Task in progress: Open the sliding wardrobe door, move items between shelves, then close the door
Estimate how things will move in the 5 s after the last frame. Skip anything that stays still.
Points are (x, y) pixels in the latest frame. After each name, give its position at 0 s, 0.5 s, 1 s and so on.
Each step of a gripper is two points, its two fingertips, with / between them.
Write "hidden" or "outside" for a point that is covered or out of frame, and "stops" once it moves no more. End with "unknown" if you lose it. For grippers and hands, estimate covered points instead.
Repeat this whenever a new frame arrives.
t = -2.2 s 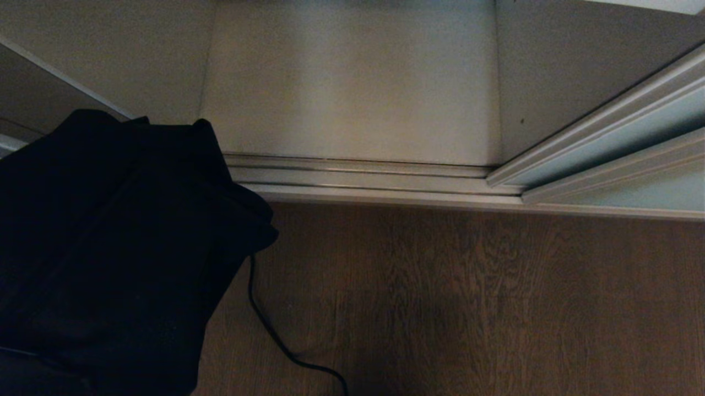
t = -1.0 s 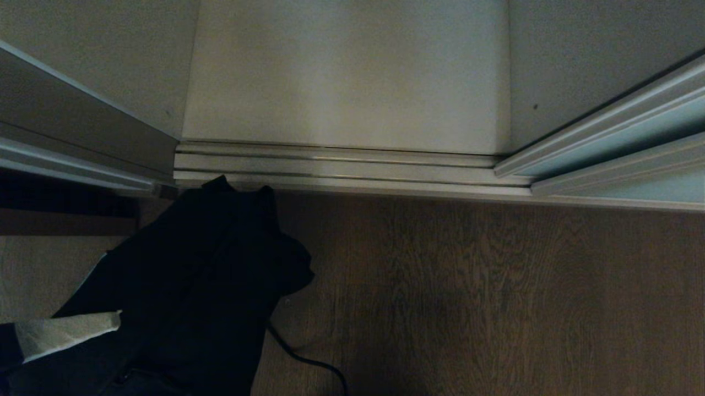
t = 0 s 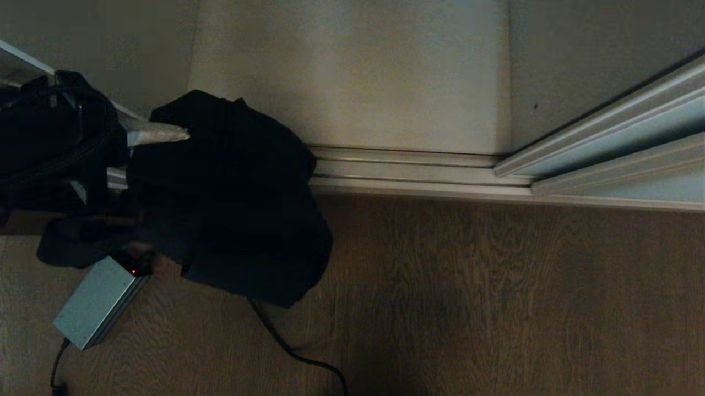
black shoulder bag: (226, 199) (234, 199) (242, 199) (258, 179) (274, 159) (280, 137) (266, 114) (257, 95) (265, 96) (272, 100) (274, 107)
pale blue sliding wardrobe door: (647, 178) (647, 178) (647, 178) (647, 178) (647, 178) (647, 178) (647, 178) (647, 178) (647, 178) (647, 178) (642, 200)
left gripper: (188, 134)/(187, 144) (198, 142)/(196, 151) (207, 150)/(205, 158) (224, 125)/(222, 134) (240, 101)/(240, 111) (245, 74)/(247, 83) (228, 41)/(233, 49) (213, 10)/(220, 18) (216, 14)/(224, 22) (226, 31)/(233, 39) (228, 34)/(235, 41)

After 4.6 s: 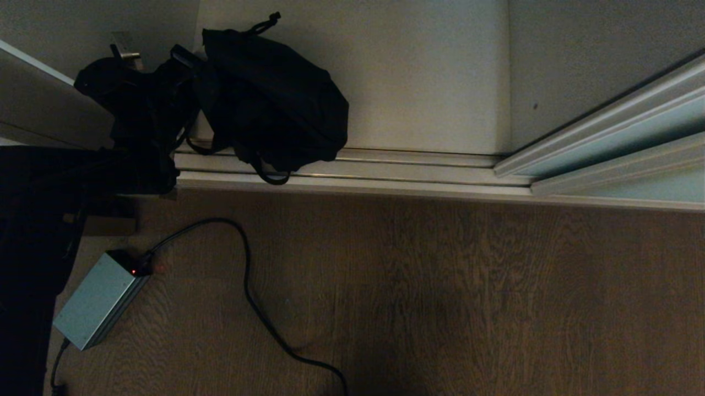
black shoulder bag: (273, 101) (275, 109) (277, 114) (271, 110) (274, 106) (277, 103) (293, 92) (295, 88) (295, 88) (295, 78) (289, 50)
pale blue sliding wardrobe door: (647, 178) (641, 205) (638, 223) (638, 223) (638, 223) (638, 223) (638, 223) (638, 223) (638, 223) (641, 213) (643, 176)
left gripper: (228, 35)/(235, 43) (228, 33)/(235, 41) (227, 30)/(234, 38) (221, 27)/(228, 35) (221, 26)/(228, 34) (220, 24)/(228, 32) (219, 21)/(251, 38) (220, 18)/(272, 44) (229, 15)/(284, 42) (232, 10)/(286, 34) (236, 7)/(290, 28)

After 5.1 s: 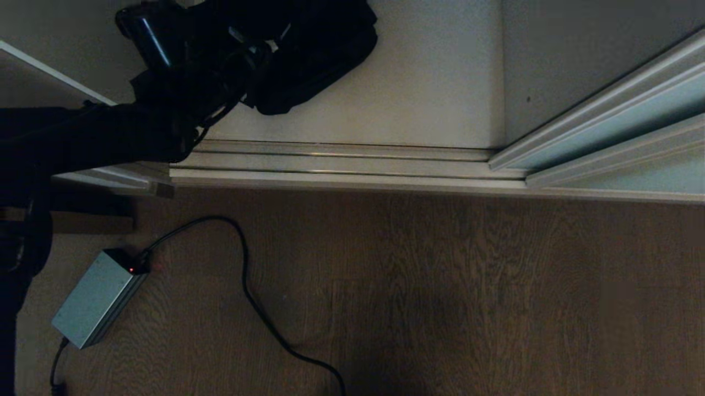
black shoulder bag: (286, 43) (287, 45) (287, 46) (287, 47) (287, 47) (287, 47) (288, 54) (289, 62) (291, 74) (299, 104) (306, 132)
pale blue sliding wardrobe door: (643, 165) (644, 170) (644, 171) (644, 172) (644, 173) (644, 173) (644, 175) (643, 178) (641, 180) (638, 180) (635, 178)
left gripper: (238, 6)/(292, 26) (238, 53)/(263, 89) outside outside outside outside outside outside outside outside outside

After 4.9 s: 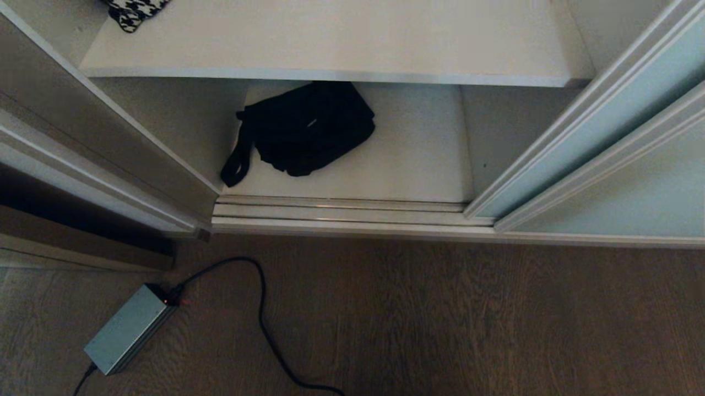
black shoulder bag: (305, 129) (310, 153) (314, 176) (316, 188) stops

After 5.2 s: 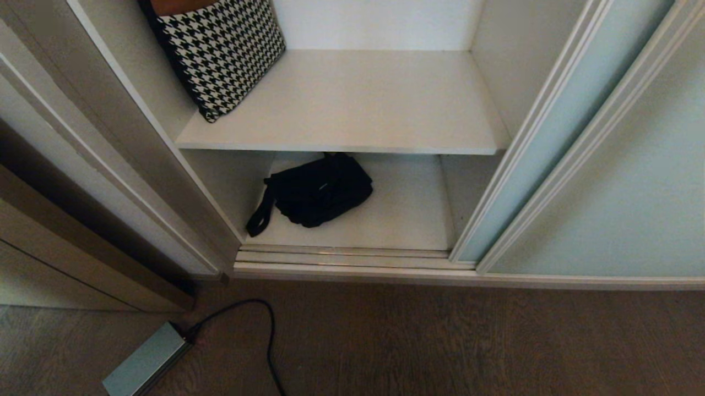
right gripper: outside outside outside (671, 87)/(670, 94) (657, 95)/(656, 101) (645, 102)/(644, 108) (632, 106)/(631, 111) (627, 112)/(626, 117) (630, 116)/(629, 121) (626, 116)/(625, 121) (611, 117)/(610, 123)

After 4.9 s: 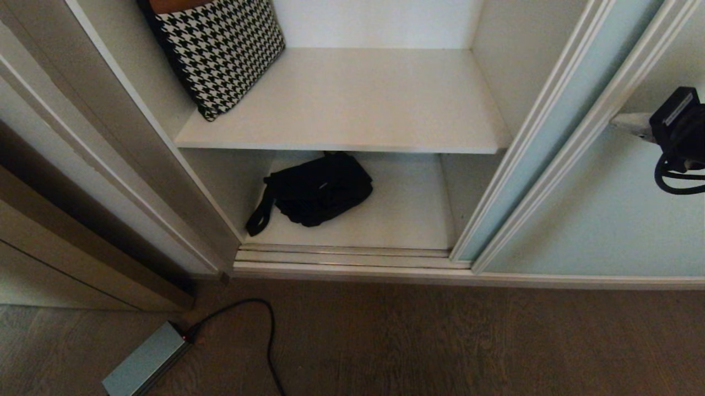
pale blue sliding wardrobe door: (625, 168) (624, 167) (624, 167) (624, 167) (622, 167) (621, 166) (616, 162) (599, 150) (561, 137) (533, 133) (507, 130)
right gripper: (615, 117)/(614, 122) (601, 120)/(600, 125) (612, 113)/(611, 119) (625, 106)/(624, 113) (630, 103)/(629, 110) (612, 109)/(611, 115) (591, 111)/(590, 117) (513, 118)/(511, 125) (506, 109)/(503, 117) outside outside

